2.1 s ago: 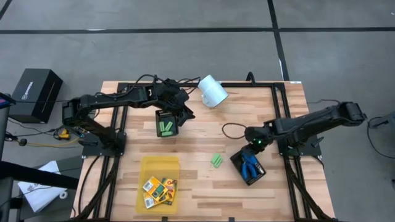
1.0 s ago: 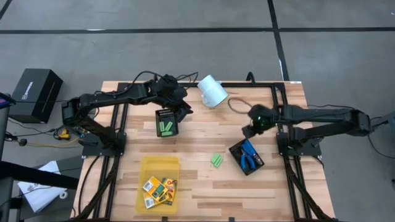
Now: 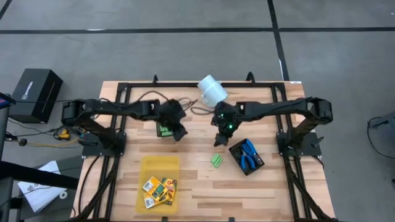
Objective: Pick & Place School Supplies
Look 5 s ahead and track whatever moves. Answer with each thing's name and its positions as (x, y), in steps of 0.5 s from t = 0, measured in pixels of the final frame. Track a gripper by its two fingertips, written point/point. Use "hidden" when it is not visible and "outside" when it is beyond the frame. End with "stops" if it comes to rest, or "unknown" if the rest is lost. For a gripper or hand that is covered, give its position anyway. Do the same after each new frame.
black mesh basket with pliers: (246, 157) (246, 157) (246, 157) (246, 157) (246, 157) (246, 156) (244, 158) (244, 157) (242, 149) (240, 135) (238, 122)
blue-handled pliers: (248, 156) (248, 156) (248, 156) (248, 156) (247, 156) (246, 155) (246, 158) (246, 156) (244, 148) (242, 135) (239, 122)
robot's left gripper: (185, 129)/(187, 132) (188, 140)/(190, 143) (195, 141)/(196, 144) (202, 144)/(204, 147) stops
robot's right gripper: (214, 146)/(215, 144) (214, 157)/(215, 157) (210, 139)/(210, 139) (222, 152)/(222, 152) (214, 165)/(214, 165) (216, 169)/(216, 169) (215, 162)/(215, 162) (230, 186)/(230, 186) (242, 184)/(242, 184) (243, 155)/(243, 155) (238, 133)/(238, 133)

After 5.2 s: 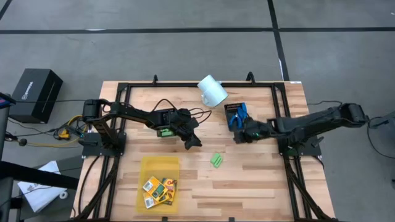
robot's right gripper: (234, 139)/(234, 139) (226, 157)/(226, 157) (215, 165)/(215, 165) (219, 164)/(219, 164) (220, 164)/(220, 164) (219, 161)/(219, 161) (220, 163)/(220, 163) (222, 164)/(222, 164) (223, 164)/(223, 164) (229, 151)/(229, 151) (228, 154)/(233, 154)

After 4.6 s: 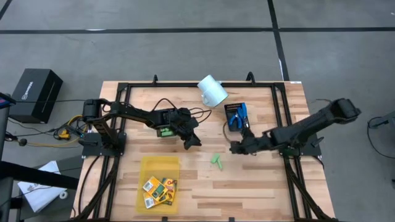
green eraser: (220, 164) (220, 164) (220, 164) (220, 164) (219, 164) (218, 163) hidden hidden hidden (174, 123) (165, 119)
robot's left gripper: (200, 141)/(201, 144) (200, 136)/(201, 139) (199, 138)/(199, 141) (198, 139)/(198, 142) (197, 128)/(198, 131) (194, 118)/(195, 121) (193, 116)/(194, 118) (189, 99)/(190, 101) (172, 81)/(173, 83) (163, 72)/(164, 73) (158, 69)/(159, 70)
robot's right gripper: (230, 150)/(230, 150) (226, 158)/(232, 158) (214, 165)/(222, 163) (217, 163)/(224, 161) (216, 163)/(223, 161) (214, 168)/(220, 166) (218, 164)/(219, 164) (211, 158)/(212, 158) (204, 132)/(204, 132) (182, 123)/(183, 123) (164, 117)/(165, 117)

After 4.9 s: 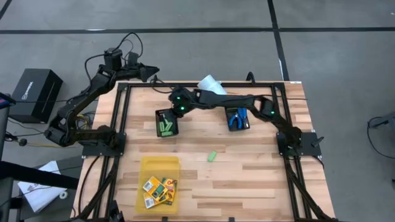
robot's left gripper: (158, 68)/(159, 70) (158, 69)/(159, 70) (158, 68)/(159, 70) (160, 71)/(162, 73) (182, 100)/(182, 103) (200, 133)/(200, 134) (211, 139)/(211, 139) (212, 146)/(212, 146) (210, 154)/(210, 154) (212, 153)/(212, 153) (214, 156)/(214, 156)
robot's right gripper: (166, 118)/(166, 118) (161, 115)/(164, 114) (160, 115)/(165, 113) (163, 109)/(167, 105) (203, 81)/(205, 74) (236, 68)/(240, 59) (242, 72)/(247, 63) (258, 67)/(258, 66) stops

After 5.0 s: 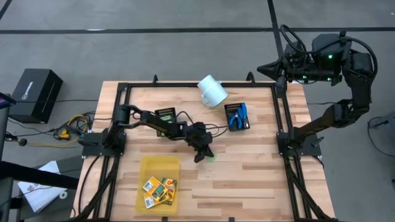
robot's left gripper: (214, 156)/(214, 156) (213, 154)/(213, 155) (212, 152)/(212, 152) (208, 153)/(208, 153) (208, 154)/(208, 154) (210, 155)/(210, 155) (211, 155)/(211, 155) (206, 157)/(206, 157) (204, 156)/(204, 156) (202, 149)/(202, 149) (203, 141)/(206, 144)
robot's right gripper: (258, 69)/(258, 69) (258, 70)/(258, 70) (259, 71)/(259, 71) (258, 73)/(258, 73) stops

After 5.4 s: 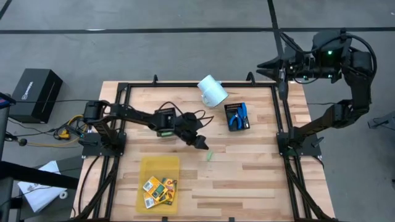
green eraser: (210, 156) (210, 156) (210, 156) (210, 156) (210, 156) (209, 155) hidden hidden hidden (161, 125) (164, 125)
robot's left gripper: (203, 146)/(208, 148) (198, 146)/(204, 149) (204, 148)/(210, 152) (205, 149)/(211, 153) (208, 150)/(213, 153) (207, 156)/(212, 159) (211, 156)/(211, 156) (216, 121)/(216, 122) (179, 104)/(180, 104) (167, 126)/(168, 126) (168, 126)/(171, 127)
robot's right gripper: (257, 71)/(258, 68) (258, 70)/(259, 64) (259, 73)/(260, 66) (259, 74)/(259, 67) (259, 74)/(259, 67) (259, 74)/(259, 68) (259, 74)/(259, 68) (259, 66)/(260, 60) (259, 64)/(261, 58) (251, 59)/(253, 54) (238, 56)/(240, 50)

